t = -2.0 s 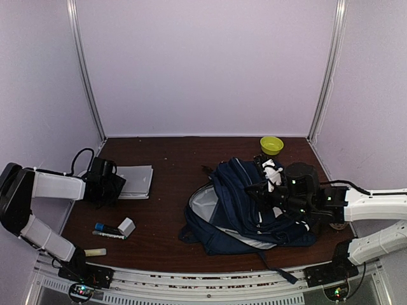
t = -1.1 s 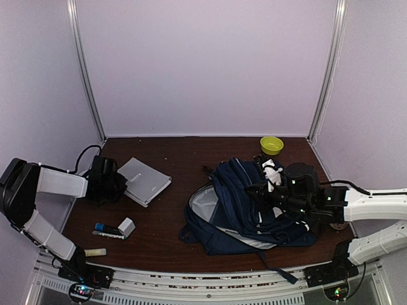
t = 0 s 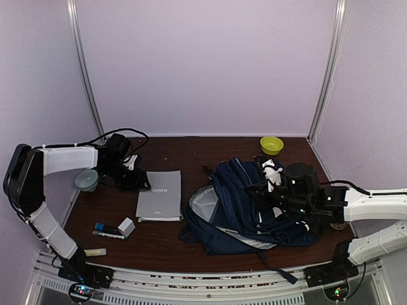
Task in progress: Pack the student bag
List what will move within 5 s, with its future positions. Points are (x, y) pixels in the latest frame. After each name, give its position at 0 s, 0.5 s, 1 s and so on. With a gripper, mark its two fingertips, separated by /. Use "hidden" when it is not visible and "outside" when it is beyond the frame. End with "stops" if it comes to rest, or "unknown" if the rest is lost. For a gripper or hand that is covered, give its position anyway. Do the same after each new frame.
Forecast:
grey notebook: (160, 195) (160, 195) (160, 195) (161, 195) (163, 193) (159, 184) (163, 174) (179, 178) (190, 196) (199, 213) (214, 216)
left gripper: (151, 187)/(148, 189) (147, 205)/(144, 209) (152, 210)/(148, 213) (151, 211)/(146, 215) (148, 210)/(144, 213) (142, 200)/(139, 204) (139, 190)/(137, 194) (149, 192)/(146, 196) (159, 211)/(156, 214) (165, 222)/(162, 225) (181, 221)/(178, 224)
right gripper: (245, 189)/(247, 193) (245, 189)/(247, 193) (244, 189)/(246, 193) (244, 189)/(246, 193) (244, 189)/(246, 193) (245, 188)/(247, 192) (247, 182)/(249, 186) (252, 177)/(254, 181) (257, 172)/(259, 176) stops

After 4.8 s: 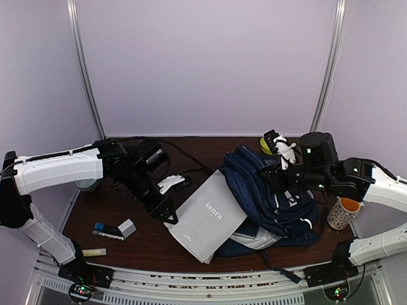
grey notebook: (211, 215) (219, 218) (230, 219) (244, 212) (244, 212) (244, 212) (247, 211) (253, 208) (257, 205) stops
left gripper: (177, 221)/(174, 224) (187, 221)/(184, 225) (198, 219)/(195, 222) (211, 209)/(205, 211) (198, 224)/(191, 228) (204, 244)/(194, 249) (210, 243)/(200, 249) (223, 235)/(214, 241) (222, 226)/(213, 233) (205, 219)/(196, 228) (198, 216)/(190, 226)

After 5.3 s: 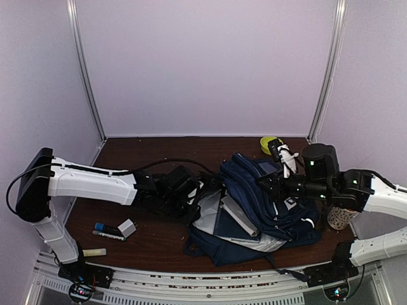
navy blue backpack: (254, 212) (249, 211) (244, 212) (244, 213) (247, 217) (252, 225) stops
left gripper: (198, 215)/(190, 224) (190, 203)/(181, 215) (183, 201)/(174, 213) (183, 202)/(175, 211) (191, 205)/(183, 211) (202, 208)/(197, 211) (204, 216)/(198, 219) (204, 215)/(199, 218) (205, 215)/(199, 218) (205, 214)/(199, 216) (202, 212)/(196, 215)
right gripper: (256, 180)/(258, 184) (243, 184)/(245, 188) (235, 186)/(237, 190) (235, 188)/(237, 192) (243, 195)/(245, 199) (255, 210)/(257, 214) (257, 220)/(259, 223) (256, 221)/(258, 224) (256, 221)/(258, 224) (255, 221)/(258, 224) (251, 218)/(254, 222)

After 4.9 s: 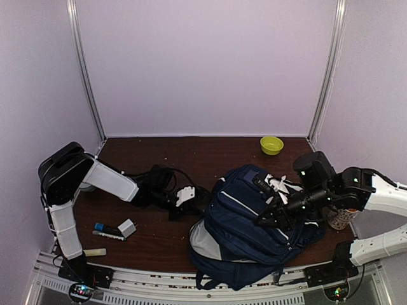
navy blue backpack: (252, 226) (252, 226) (252, 226) (252, 226) (252, 226) (252, 226) (241, 216) (236, 212) stops
left gripper: (203, 212)/(197, 215) (199, 211)/(194, 215) (196, 210)/(192, 213) (195, 210)/(190, 214) (196, 216)/(192, 221) (198, 217)/(194, 224) (199, 227)/(195, 232) (194, 230)/(191, 235) (185, 226)/(181, 232) stops
right gripper: (254, 221)/(256, 224) (243, 211)/(249, 216) (232, 200)/(240, 207) (225, 196)/(233, 204) (242, 202)/(249, 210) (269, 219)/(275, 224) (249, 198)/(255, 203) (248, 185)/(253, 190) (261, 179)/(266, 184) (265, 182)/(270, 188) (266, 184)/(270, 189)

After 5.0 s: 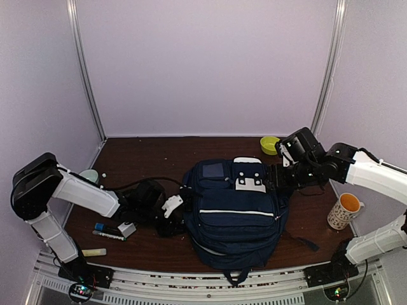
navy blue backpack: (236, 212) (236, 212) (234, 212) (229, 210) (227, 209) (225, 208) (225, 208) (225, 208) (225, 208) (221, 207) (217, 205)
left gripper: (188, 227)/(184, 232) (186, 224)/(182, 229) (183, 222)/(179, 227) (178, 214)/(174, 219) (175, 217)/(171, 221) (173, 220)/(169, 224) (174, 225)/(170, 229) (172, 223)/(169, 228) (172, 222)/(169, 227) (169, 218)/(165, 222) (161, 207)/(158, 212)
right gripper: (266, 184)/(270, 189) (265, 185)/(270, 190) (240, 205)/(250, 211) (210, 247)/(221, 254) (201, 246)/(211, 253) (192, 244)/(202, 250) (190, 239)/(199, 245) (190, 226)/(200, 233) (211, 214)/(221, 222) (232, 229)/(240, 237) (240, 235)/(248, 242)

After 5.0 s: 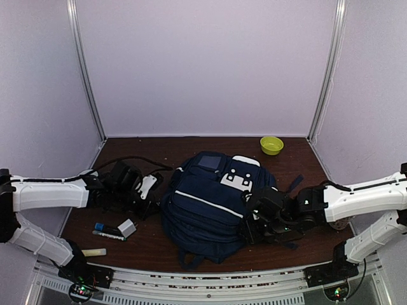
left gripper: (161, 206)/(157, 211) (161, 208)/(157, 213) (161, 214)/(157, 219) (161, 222)/(156, 227) (172, 235)/(168, 239) (186, 238)/(182, 243) (195, 242)/(191, 247) (201, 240)/(196, 245) (203, 237)/(196, 242) (179, 219)/(170, 225) (169, 213)/(160, 221)
right gripper: (240, 236)/(248, 243) (239, 243)/(246, 250) (228, 251)/(234, 258) (224, 251)/(230, 257) (224, 244)/(230, 251) (226, 234)/(232, 240) (231, 229)/(237, 237) (225, 230)/(235, 241) (224, 231)/(235, 242) (200, 237)/(214, 252) (199, 244)/(210, 259)

